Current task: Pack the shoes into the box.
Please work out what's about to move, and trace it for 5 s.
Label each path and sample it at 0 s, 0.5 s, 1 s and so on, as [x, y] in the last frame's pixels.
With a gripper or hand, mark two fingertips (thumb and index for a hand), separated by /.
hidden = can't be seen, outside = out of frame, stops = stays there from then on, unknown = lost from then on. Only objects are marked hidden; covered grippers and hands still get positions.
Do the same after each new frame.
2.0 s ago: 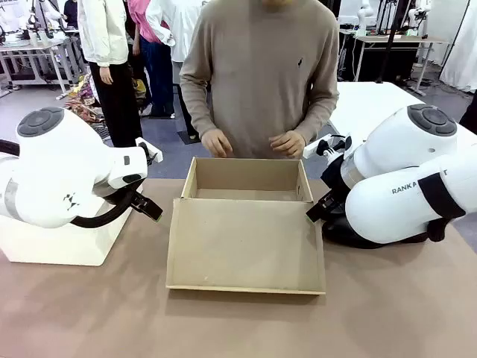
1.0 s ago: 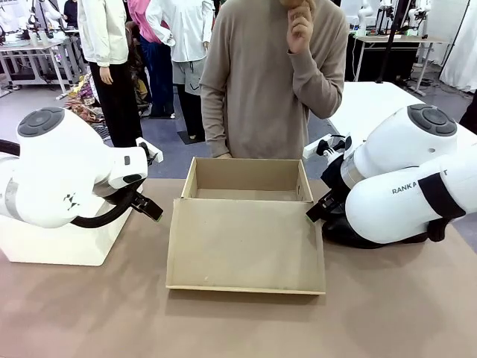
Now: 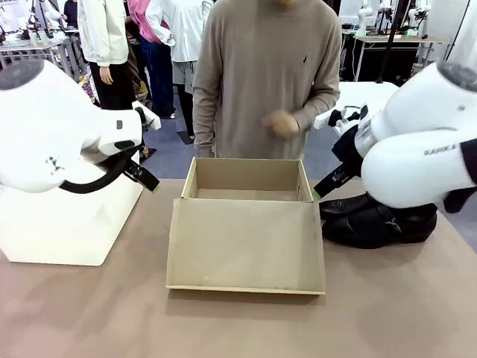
white tissue paper: hidden hidden hidden hidden hidden hidden hidden hidden [124, 144] [205, 132] [231, 148]
hand on the left: outside outside outside outside outside outside outside [100, 168]/[85, 170] [131, 125]/[121, 132] [221, 101]/[216, 108] [238, 148]/[236, 161]
hand on the right: [264, 122]/[268, 128] outside outside outside outside outside outside [299, 171]/[302, 177] [283, 147]/[281, 157] [272, 115]/[260, 134] [284, 128]/[269, 142]
robot's left gripper: [156, 191]/[131, 174] [151, 167]/[126, 147] [150, 149]/[131, 125] [151, 139]/[139, 118] [151, 125]/[139, 108] [161, 117]/[148, 101] stops
robot's right gripper: [342, 181]/[316, 196] [354, 160]/[328, 177] [354, 147]/[335, 164] [353, 132]/[344, 151] [350, 128]/[344, 147] [350, 129]/[344, 148] [352, 130]/[345, 149] stops

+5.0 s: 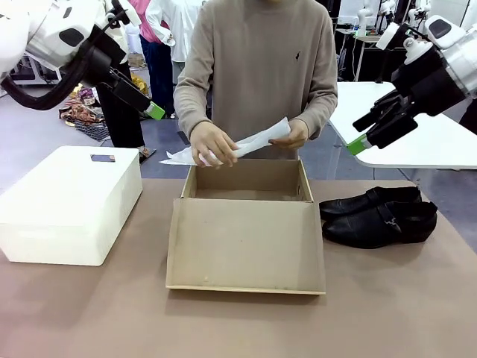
white tissue paper: [231, 148] [242, 141] [248, 150] [252, 163] [253, 179] [254, 195] [256, 204] [256, 204] [256, 204] [255, 208] [251, 220]
hand on the left: [238, 148]/[236, 161] [241, 137]/[242, 144] [249, 169]/[253, 179] [259, 211]/[264, 227] [247, 178]/[244, 190] [235, 144]/[225, 154] [241, 182]/[234, 195] [241, 192]/[241, 204] [237, 192]/[236, 206] [245, 240]/[237, 260] [238, 273]/[232, 283]
hand on the right: [284, 128]/[269, 142] [291, 119]/[295, 141] [285, 118]/[290, 135] [276, 119]/[279, 128] [264, 126]/[266, 134] [252, 133]/[254, 140] [257, 139]/[258, 145] [261, 138]/[263, 144] [261, 137]/[264, 144] [242, 158]/[243, 176] [235, 173]/[237, 195]
robot's right gripper: [354, 131]/[348, 150] [378, 131]/[380, 151] [393, 129]/[402, 152] [400, 130]/[407, 154] [400, 129]/[407, 153] [400, 129]/[407, 153] [402, 136]/[411, 158] [402, 151]/[412, 171] [401, 151]/[411, 172] [398, 157]/[407, 177] [395, 166]/[403, 186]

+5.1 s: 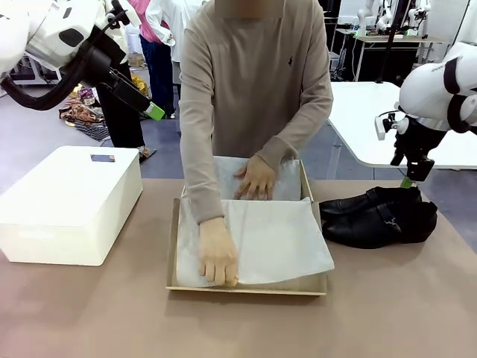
black leather shoe: [375, 204] [375, 204] [375, 204] [375, 204] [375, 204] [375, 204] [375, 204] [377, 202] [383, 193] [388, 173] [393, 152]
hand on the left: [236, 278]/[231, 285] [234, 210]/[229, 225] [226, 166]/[223, 177] [223, 173]/[214, 186] [226, 185]/[205, 202] [228, 198]/[195, 218] [220, 151]/[207, 162] [217, 152]/[215, 158] [229, 140]/[227, 145] outside outside
hand on the right: [235, 175]/[236, 198] [241, 196]/[248, 207] [260, 179]/[267, 191] [270, 174]/[277, 190] [266, 186]/[273, 207] [262, 198]/[270, 225] [266, 156]/[279, 168] [290, 157]/[292, 164] [298, 154]/[304, 157] outside outside
robot's right gripper: [395, 167]/[404, 187] [396, 171]/[403, 191] [394, 174]/[401, 193] [390, 179]/[397, 198] [387, 185]/[395, 203] [389, 192]/[394, 205] [389, 198]/[391, 202] [391, 200]/[391, 200] [401, 188]/[402, 188] [413, 161]/[414, 161] [415, 140]/[415, 141]

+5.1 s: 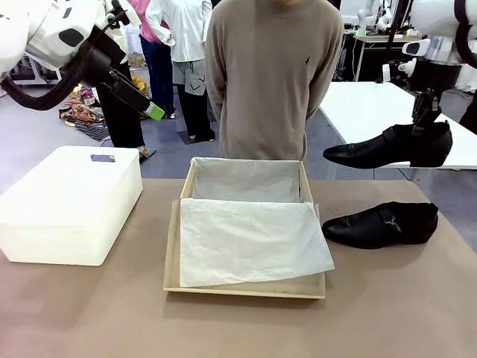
black leather shoe: [394, 148] [383, 143] [372, 139] [351, 136] [314, 137] [291, 138] [288, 140] [278, 147] [260, 160] [252, 170] [252, 181]
robot's right gripper: [414, 140]/[414, 140] [414, 141]/[414, 141] [405, 140]/[406, 140] [372, 123]/[372, 123] [331, 122]/[330, 123] [310, 132]/[310, 132] [312, 133]/[312, 133] [298, 139]/[298, 139] [280, 152]/[280, 152] [273, 163]/[273, 163] [273, 173]/[273, 174]

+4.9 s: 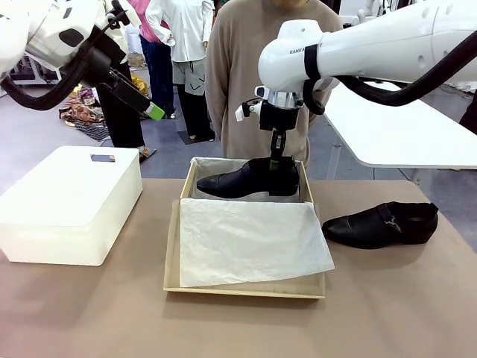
black leather shoe: [252, 180] [253, 188] [251, 193] [251, 196] stops
hand on the right: outside outside outside outside outside outside outside outside outside [312, 148]/[315, 159] [267, 166]/[269, 175]
robot's right gripper: [273, 171]/[273, 172] [272, 180]/[272, 180] [270, 184]/[270, 185] [269, 188]/[269, 189] [270, 180]/[269, 187] [275, 165]/[273, 176] [276, 162]/[275, 173] [287, 144]/[288, 155] [325, 131]/[328, 146] [351, 142]/[352, 160] [351, 145]/[353, 163]

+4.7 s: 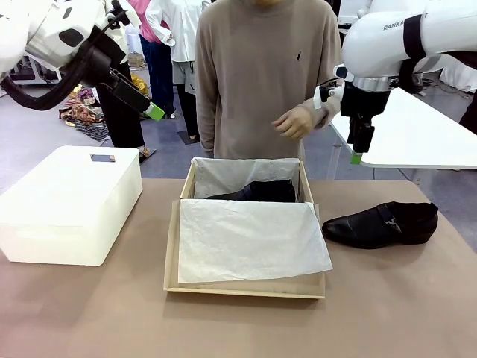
black leather shoe: [251, 199] [251, 199] [249, 193] [246, 187] [245, 188] [245, 188] [245, 188] [245, 189] hidden hidden hidden
white tissue paper: [250, 222] [250, 222] [250, 222] [250, 222] [250, 222] [250, 220] [250, 205] [250, 227] stops
hand on the left: outside outside outside [233, 187]/[226, 192] [220, 153]/[212, 151] [219, 147]/[210, 150] [211, 133]/[221, 148] [235, 163]/[214, 180] [234, 183]/[222, 198] [233, 180]/[222, 197] [248, 125]/[244, 133]
hand on the right: [274, 123]/[277, 130] [263, 194]/[265, 204] [263, 193]/[267, 202] [262, 191]/[269, 200] [259, 193]/[268, 200] [261, 174]/[261, 192] [292, 139]/[284, 151] [280, 158]/[289, 166] [259, 183]/[269, 201] [261, 186]/[277, 201] [303, 157]/[309, 162]
robot's right gripper: [352, 145]/[354, 163] [351, 145]/[353, 162] [352, 145]/[353, 163] [381, 153]/[385, 172] [403, 165]/[410, 186] [408, 173]/[416, 194] [407, 173]/[415, 194] [407, 173]/[415, 194] [414, 178]/[421, 199] [412, 188]/[419, 207] [408, 190]/[415, 209]

